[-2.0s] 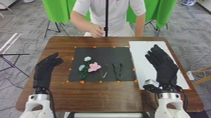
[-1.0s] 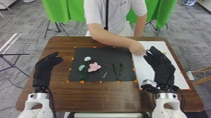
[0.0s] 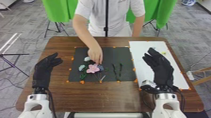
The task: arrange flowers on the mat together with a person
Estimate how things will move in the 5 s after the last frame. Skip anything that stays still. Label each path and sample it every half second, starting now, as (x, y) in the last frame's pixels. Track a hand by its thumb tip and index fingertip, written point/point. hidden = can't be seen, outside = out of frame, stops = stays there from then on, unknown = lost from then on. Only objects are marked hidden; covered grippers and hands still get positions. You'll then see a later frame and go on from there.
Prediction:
yellow flower: (164, 53) (164, 53) (164, 53) (164, 53) (164, 53) (163, 53) (163, 53) (162, 53) (144, 47) (126, 45) (122, 53)
right black-gloved robot hand: (143, 58)/(150, 48) (142, 58)/(149, 49) (147, 56)/(153, 47) (155, 53)/(160, 44) (164, 50)/(167, 41) (167, 50)/(169, 42) (165, 52)/(167, 45) (163, 53)/(165, 48) (146, 48)/(147, 43) (127, 46)/(127, 41) (124, 54)/(123, 49)
human hand on the left: (99, 61)/(101, 64) (92, 41)/(91, 43) outside outside outside outside outside outside outside outside outside

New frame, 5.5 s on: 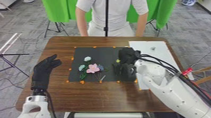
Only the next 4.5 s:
small light blue flower: (153, 49) (153, 49) (153, 49) hidden hidden hidden hidden hidden (125, 70) (125, 70)
left black-gloved robot hand: (61, 63)/(56, 55) (61, 62)/(56, 55) (62, 62)/(57, 55) (64, 62)/(59, 55) (66, 62)/(62, 55) (68, 61)/(64, 55) (68, 61)/(64, 55) (67, 58)/(62, 51) (63, 51)/(55, 42) (57, 52)/(50, 45)
right black-gloved robot hand: (121, 62)/(119, 58) (120, 62)/(118, 57) (131, 50)/(129, 40) (145, 42)/(149, 28) (145, 51)/(155, 41) (147, 49)/(158, 38) (148, 45)/(159, 34) (148, 46)/(158, 35) (149, 49)/(159, 37) (153, 49)/(162, 38)
human hand on the left: outside outside outside outside outside (149, 42)/(151, 43) (141, 57)/(142, 59) (120, 60)/(121, 63) (108, 39)/(107, 42) (94, 35)/(91, 37)

